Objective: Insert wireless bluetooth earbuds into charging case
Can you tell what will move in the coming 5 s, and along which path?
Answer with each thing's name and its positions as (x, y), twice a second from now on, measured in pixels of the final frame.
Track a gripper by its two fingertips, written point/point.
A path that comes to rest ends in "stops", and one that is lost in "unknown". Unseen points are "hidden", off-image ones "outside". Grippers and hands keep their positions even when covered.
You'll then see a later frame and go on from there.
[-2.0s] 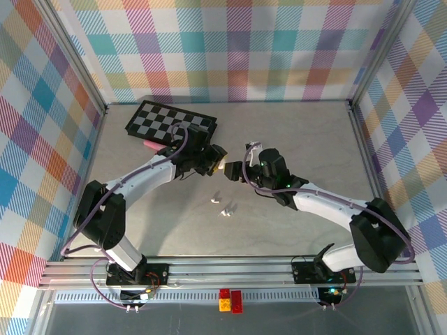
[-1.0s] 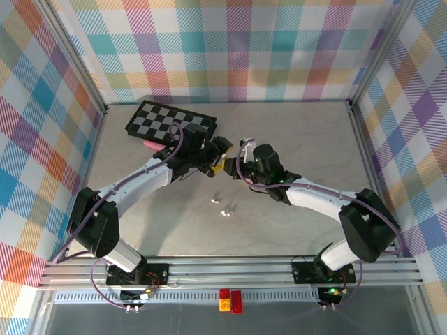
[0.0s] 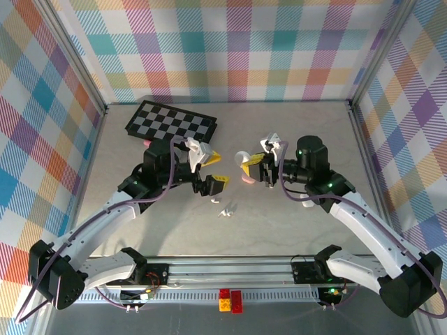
white round charging case: (242, 158) (236, 163) (235, 166) (235, 167) (237, 165) (234, 162) (236, 168) (234, 167) (232, 167) stops
robot's left gripper: (221, 158)/(229, 179) (234, 166)/(234, 176) (234, 169)/(234, 176) (234, 168)/(235, 176) (235, 170)/(235, 172) (232, 164)/(233, 168) (233, 172)/(233, 175) (230, 169)/(231, 172) (230, 170)/(230, 173) stops
robot's right gripper: (245, 160)/(247, 158) (238, 166)/(239, 163) (238, 169)/(239, 166) (238, 170)/(239, 166) (238, 168)/(241, 160) (239, 162)/(247, 154) (247, 145)/(258, 138) (256, 144)/(269, 139) (273, 169)/(286, 173) (262, 171)/(275, 173) (259, 174)/(272, 175)

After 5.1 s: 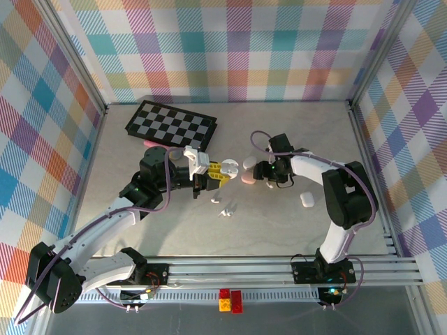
robot's left gripper: (228, 172)/(228, 175) (228, 172)/(228, 176) (228, 172)/(229, 176) (228, 170)/(229, 174) (230, 167)/(230, 171) (230, 168)/(230, 171) (230, 170)/(230, 174) (230, 170)/(231, 174) (230, 171)/(231, 174) (232, 168)/(232, 171) (235, 165)/(236, 168)
robot's right gripper: (259, 174)/(272, 175) (260, 183)/(273, 184) (258, 181)/(271, 183) (258, 181)/(271, 182) (260, 187)/(273, 188) (262, 182)/(271, 180) (262, 187)/(268, 186) (263, 189)/(268, 187) (265, 188)/(268, 187) (271, 174)/(274, 173) (264, 154)/(268, 153)

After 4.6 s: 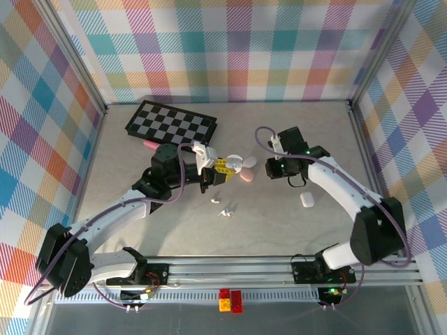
robot's right gripper: (271, 167)/(274, 167) (262, 151)/(265, 150) (247, 148)/(250, 146) (239, 150)/(242, 148) (237, 151)/(240, 149) (235, 152)/(238, 150) (234, 151)/(246, 144) (236, 147)/(248, 141) (236, 148)/(249, 142) (236, 149)/(251, 142) (237, 157)/(252, 149)

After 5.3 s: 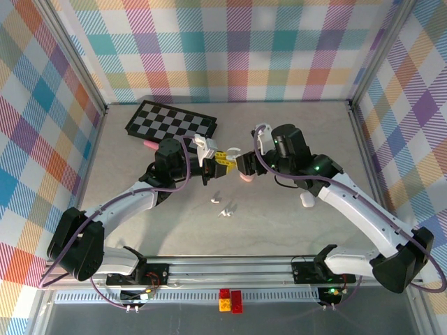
white round charging case: (233, 156) (233, 154) (206, 140) (178, 126) (158, 117) (156, 117) (157, 117) (157, 117) (158, 117) (161, 117) (183, 125)
white earbud: hidden (236, 158) (209, 143) (181, 127) (162, 118) (160, 117) (161, 118) (161, 118) (162, 118) (165, 118) (187, 126)
robot's left gripper: (232, 159)/(233, 162) (232, 158)/(233, 160) (209, 147)/(210, 149) (178, 128)/(180, 130) (156, 121)/(159, 122) (157, 122)/(160, 123) (158, 122)/(160, 123) (158, 122)/(161, 123) (158, 122)/(161, 123) (159, 121)/(161, 122) (186, 131)/(188, 132)
robot's right gripper: (240, 154)/(256, 147) (242, 153)/(258, 146) (250, 156)/(266, 152) (227, 189)/(242, 183) (214, 195)/(221, 187) (210, 197)/(214, 190) (212, 198)/(216, 192) (212, 199)/(215, 194) (213, 198)/(216, 194) (223, 172)/(227, 170) (225, 152)/(230, 150)

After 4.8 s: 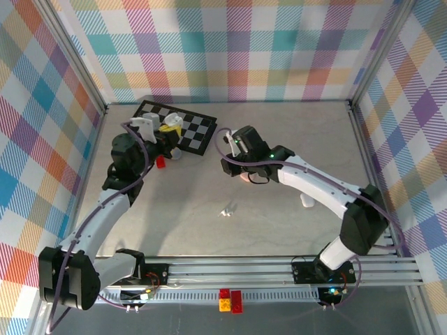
white round charging case: (173, 121) (197, 131) (210, 135) (212, 137) (213, 139) stops
white earbud: (177, 122) (200, 131) (214, 135) hidden hidden hidden hidden hidden hidden hidden hidden
robot's left gripper: (175, 126)/(178, 127) (197, 135)/(200, 136) (210, 139)/(212, 141) (211, 142)/(214, 144) (212, 143)/(215, 145) (213, 144)/(215, 146) (212, 143)/(215, 145) (212, 145)/(215, 147) (212, 145)/(214, 147) (215, 146)/(217, 148) (215, 146)/(218, 148)
robot's right gripper: (226, 160)/(230, 158) (223, 142)/(227, 141) (221, 135)/(226, 134) (218, 132)/(222, 131) (217, 132)/(221, 131) (215, 133)/(219, 133) (216, 132)/(220, 132) (217, 135)/(222, 135) (217, 134)/(224, 135) (219, 136)/(228, 135) (216, 140)/(222, 139)

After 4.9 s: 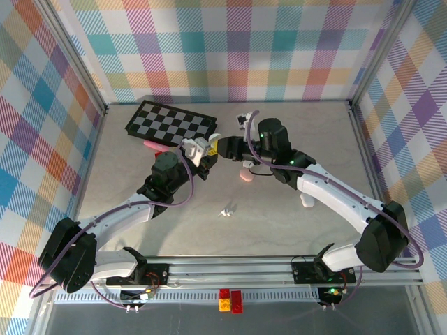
white round charging case: (214, 141) (215, 141) (217, 145) (220, 152) (220, 155) (219, 154) (218, 154) (217, 156) (216, 157) (220, 163) (223, 160)
white earbud: (212, 143) (212, 144) (214, 147) (218, 154) (217, 156) (216, 156) (215, 156) (214, 156) hidden hidden hidden
robot's left gripper: (215, 145)/(218, 148) (216, 146)/(218, 148) (216, 148)/(218, 150) (219, 155)/(220, 158) (218, 158)/(219, 160) (214, 154)/(216, 157) (215, 158)/(217, 160) (213, 157)/(215, 160) (212, 157)/(214, 159) (218, 164)/(219, 168) (217, 165)/(218, 168)
robot's right gripper: (216, 140)/(222, 139) (213, 141)/(218, 141) (224, 135)/(232, 135) (217, 132)/(228, 132) (218, 144)/(224, 142) (228, 144)/(234, 143) (219, 133)/(226, 132) (219, 145)/(223, 144) (228, 152)/(235, 147) (228, 167)/(232, 151) (223, 161)/(224, 156)

